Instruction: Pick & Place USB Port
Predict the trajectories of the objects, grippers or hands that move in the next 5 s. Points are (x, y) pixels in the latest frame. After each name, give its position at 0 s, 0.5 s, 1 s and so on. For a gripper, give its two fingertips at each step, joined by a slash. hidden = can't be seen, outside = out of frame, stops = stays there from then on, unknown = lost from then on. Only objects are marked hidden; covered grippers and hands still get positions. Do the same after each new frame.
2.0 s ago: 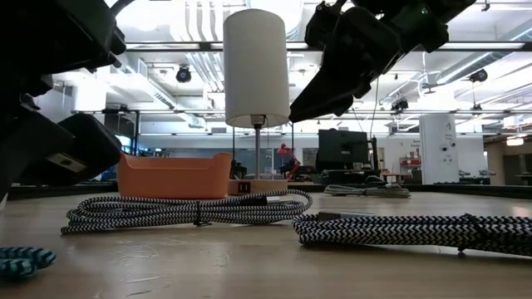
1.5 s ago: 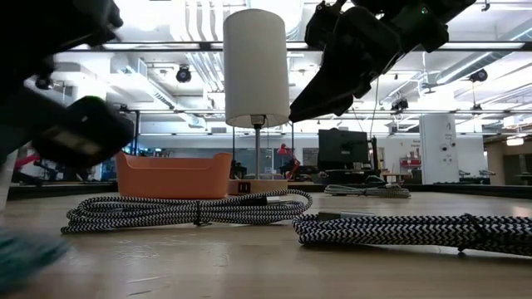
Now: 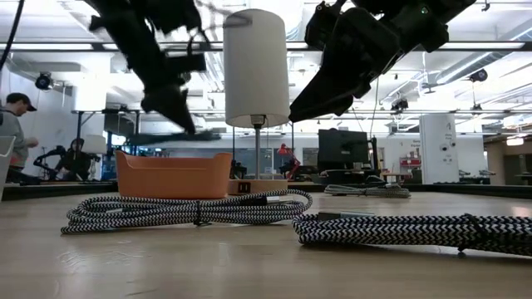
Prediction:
black and white braided cable: (186, 212) (186, 212) (186, 212) (186, 212) (185, 212) (182, 212) (179, 210) (250, 133) (434, 76) hidden hidden
robot's left gripper: (194, 128)/(194, 128) (195, 158)/(195, 158) (195, 157)/(195, 161) (209, 131)/(210, 133) (215, 102)/(215, 102) (214, 101)/(214, 100) (209, 105)/(209, 104) (207, 107)/(207, 106) (203, 111)/(203, 110) (199, 117)/(199, 116) (199, 117)/(199, 116)
robot's right gripper: (293, 110)/(291, 119) (293, 110)/(291, 119) (292, 110)/(291, 119) (299, 116)/(299, 122) (322, 110)/(317, 120) (282, 169)/(269, 176) (255, 228)/(248, 226) (297, 144)/(295, 146) (487, 61)/(486, 67) outside outside

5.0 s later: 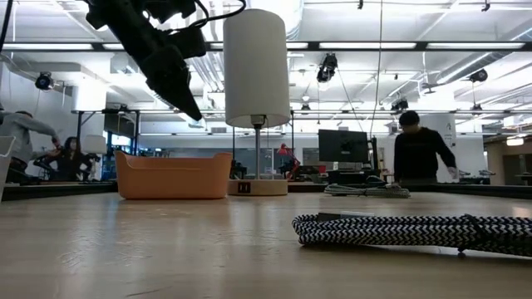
gray coiled cable: (367, 191) (367, 191) (367, 191) (367, 191) (367, 191) (367, 191) (367, 191) (368, 186) (369, 163) (370, 139) (385, 112)
robot's left gripper: (199, 117)/(199, 116) (199, 117)/(199, 116) (199, 117)/(199, 116) (199, 117)/(199, 116) (199, 117)/(199, 116) (207, 111)/(208, 110) (212, 107)/(212, 106) stops
robot's right gripper: outside outside outside outside outside (487, 50)/(486, 59) (413, 99)/(417, 101) (380, 155)/(386, 154) (390, 199)/(395, 195) (384, 184)/(385, 184) (413, 109)/(413, 109)

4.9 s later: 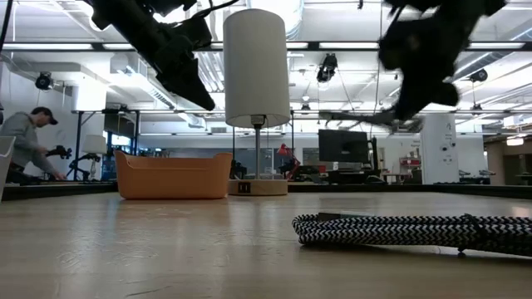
gray coiled cable: (372, 120) (442, 82) (489, 63) hidden hidden hidden hidden hidden hidden hidden hidden
robot's left gripper: (211, 107)/(212, 106) (211, 107)/(212, 106) (211, 107)/(212, 106) (211, 107)/(212, 106) (211, 107)/(212, 106) (211, 107)/(212, 106) (234, 81)/(233, 75) (268, 80)/(262, 72) (285, 123)/(277, 115) (288, 93)/(281, 84) (282, 101)/(274, 92)
robot's right gripper: (398, 122)/(398, 122) (485, 58)/(485, 60) outside outside outside outside outside outside outside/(476, 27) (503, 119)/(465, 137) outside/(511, 235)

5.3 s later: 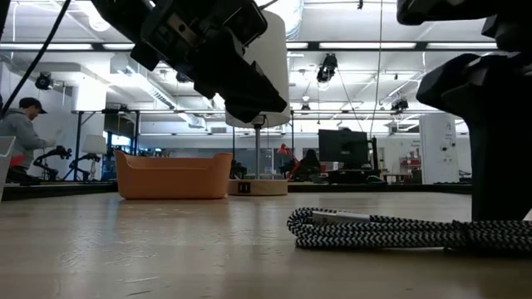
black and white braided cable: (420, 233) (432, 211) (449, 115) hidden hidden hidden hidden hidden hidden hidden hidden
robot's left gripper: (280, 104)/(272, 95) (279, 105)/(271, 97) (279, 105)/(271, 97) (279, 105)/(271, 97) (282, 103)/(275, 96) (282, 103)/(275, 95) (270, 67)/(263, 57) (214, 20)/(210, 12) (192, 50)/(190, 44) (189, 74)/(189, 67) (183, 88)/(183, 82)
robot's right gripper: outside/(483, 233) outside (523, 78)/(522, 79) outside outside outside outside outside (434, 6)/(428, 15) (429, 43)/(424, 48) (440, 50)/(436, 53)

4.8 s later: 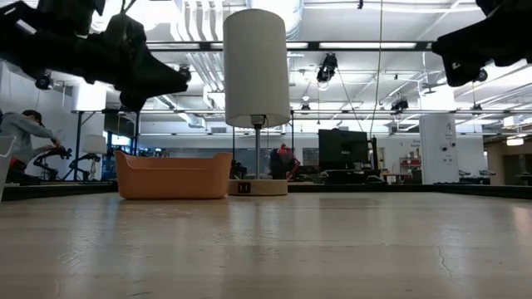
robot's left gripper: (186, 85)/(186, 79) (178, 99)/(177, 93) (171, 104)/(170, 98) (169, 89)/(167, 84) (155, 74)/(152, 68) (141, 89)/(139, 84) (142, 93)/(140, 89) stops
robot's right gripper: (436, 44)/(432, 48) (444, 58)/(440, 61) (448, 53)/(442, 56) stops

